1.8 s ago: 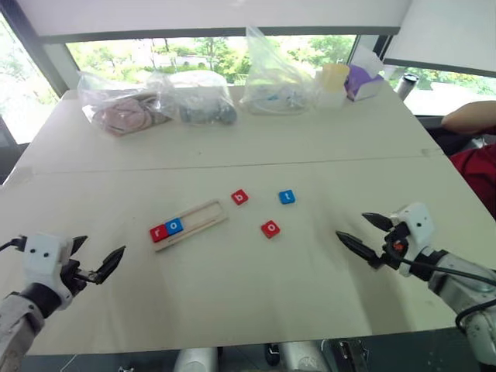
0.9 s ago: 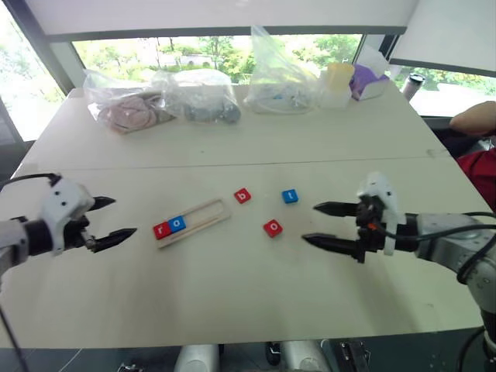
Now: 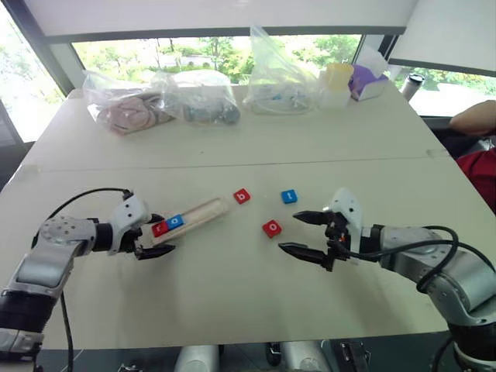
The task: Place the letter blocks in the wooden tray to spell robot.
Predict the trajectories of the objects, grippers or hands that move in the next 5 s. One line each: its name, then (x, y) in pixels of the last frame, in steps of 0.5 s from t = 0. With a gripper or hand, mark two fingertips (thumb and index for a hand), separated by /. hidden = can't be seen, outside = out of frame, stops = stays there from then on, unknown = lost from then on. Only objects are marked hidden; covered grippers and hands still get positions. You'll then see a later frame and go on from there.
wooden tray: (189, 222) (206, 237) (216, 239) (214, 241) (212, 242) stops
red letter r block: (160, 229) (174, 241) (185, 238) (183, 241) (181, 242) (181, 242) stops
blue letter o block: (174, 222) (191, 237) (202, 237) (200, 239) (198, 239) stops
red letter b block: (242, 196) (242, 196) (242, 196) (242, 196) (241, 194) (260, 178) (302, 201) (323, 226) (323, 228) (323, 228) (298, 212)
left gripper: (165, 219)/(176, 247) (181, 228)/(183, 257) (193, 222)/(190, 257) (176, 231)/(176, 263) (159, 219)/(167, 248) (162, 207)/(174, 235) (189, 198)/(200, 228) (201, 195)/(210, 225) (191, 212)/(198, 244) (174, 226)/(183, 259) (164, 225)/(174, 257)
right gripper: (292, 215)/(277, 245) (295, 214)/(280, 243) (299, 212)/(283, 238) (259, 194)/(241, 212) (242, 186)/(230, 198) (261, 173)/(255, 183) (301, 195)/(297, 208) (329, 199)/(314, 210) (329, 200)/(318, 221) (322, 208)/(322, 239) (300, 204)/(297, 220)

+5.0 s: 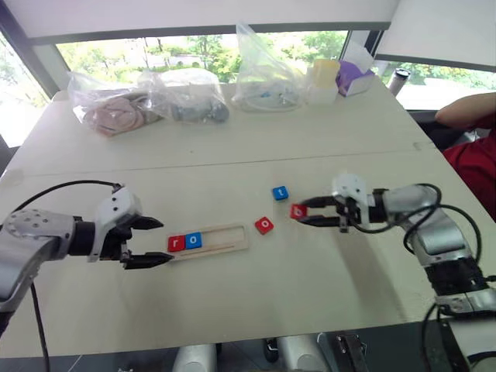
red letter b block: (298, 212) (247, 222) (216, 230) (212, 235) stops
red letter o block: (264, 226) hidden hidden hidden (264, 226) (264, 226) (264, 226) (290, 219) (317, 214) stops
left gripper: (164, 225)/(174, 257) (151, 233)/(163, 265) (144, 237)/(156, 271) (145, 235)/(159, 267) (148, 231)/(162, 263) (169, 215)/(182, 246) (185, 198)/(199, 228) (187, 194)/(203, 222) (194, 195)/(207, 224) (193, 201)/(204, 232) (192, 207)/(201, 240)
right gripper: (300, 204)/(297, 220) (249, 214)/(245, 230) (217, 221)/(215, 238) (213, 225)/(210, 244) (216, 197)/(211, 224) (257, 192)/(241, 218) (274, 213)/(259, 228) (291, 212)/(285, 226) (316, 205)/(313, 225) (319, 199)/(315, 224) (323, 193)/(318, 223)
human hand: outside outside (437, 116)/(441, 126) (443, 116)/(447, 123) (450, 116)/(454, 122) outside outside outside outside outside outside

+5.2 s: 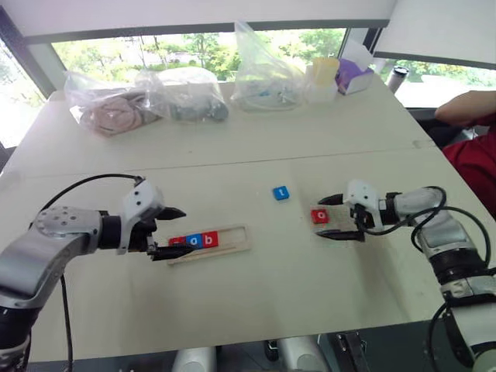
red letter o block: (319, 216) (307, 217) (255, 219) (233, 231) (226, 234) (227, 239) (226, 237) (226, 237) (226, 237) (224, 235) (223, 234)
left gripper: (187, 215)/(197, 247) (181, 216)/(192, 249) (169, 225)/(181, 257) (168, 223)/(183, 254) (170, 225)/(184, 256) (170, 224)/(184, 255) (174, 222)/(188, 253) (174, 222)/(188, 251) stops
right gripper: (318, 202)/(315, 233) (304, 209)/(302, 225) (253, 209)/(250, 228) (230, 222)/(229, 241) (222, 226)/(222, 243) (219, 215)/(222, 253) (224, 210)/(222, 246) (226, 195)/(228, 232) (236, 198)/(238, 234) (234, 194)/(233, 228) (228, 200)/(228, 238)

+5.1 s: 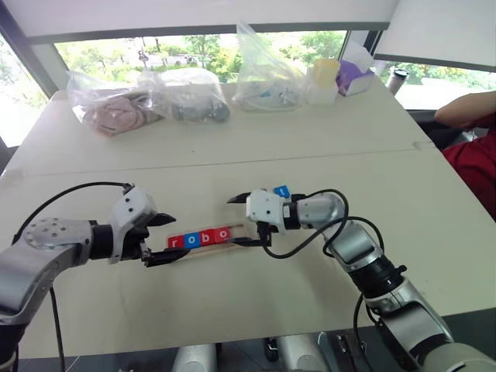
blue letter t block: (281, 193) hidden hidden (281, 193) (280, 193) (291, 196) (316, 209) (319, 216) (319, 216) (320, 218) (302, 222)
left gripper: (176, 219)/(191, 250) (178, 217)/(192, 247) (179, 215)/(193, 244) (187, 195)/(203, 222) (189, 197)/(205, 223) (190, 198)/(206, 225) (193, 199)/(207, 225) (192, 201)/(205, 229) (189, 213)/(199, 245) (186, 219)/(197, 250) (186, 223)/(198, 254)
right gripper: (226, 202)/(227, 240) (231, 194)/(228, 231) (239, 179)/(230, 213) (277, 177)/(261, 193) (279, 184)/(269, 198) (291, 190)/(284, 205) (326, 196)/(313, 205) (340, 197)/(320, 201) (323, 206)/(314, 233) (320, 209)/(314, 230) (300, 214)/(296, 229)

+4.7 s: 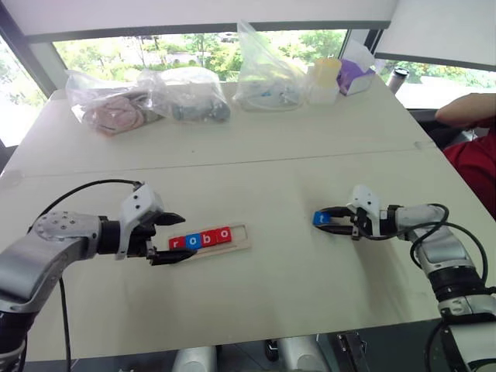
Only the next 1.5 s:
blue letter t block: (322, 219) (289, 224) (256, 229) (239, 231)
left gripper: (185, 220)/(197, 251) (186, 225)/(198, 256) (187, 229)/(200, 261) (187, 231)/(201, 262)
right gripper: (320, 211)/(315, 226) (286, 215)/(284, 232) (253, 220)/(254, 238) (236, 222)/(239, 241)

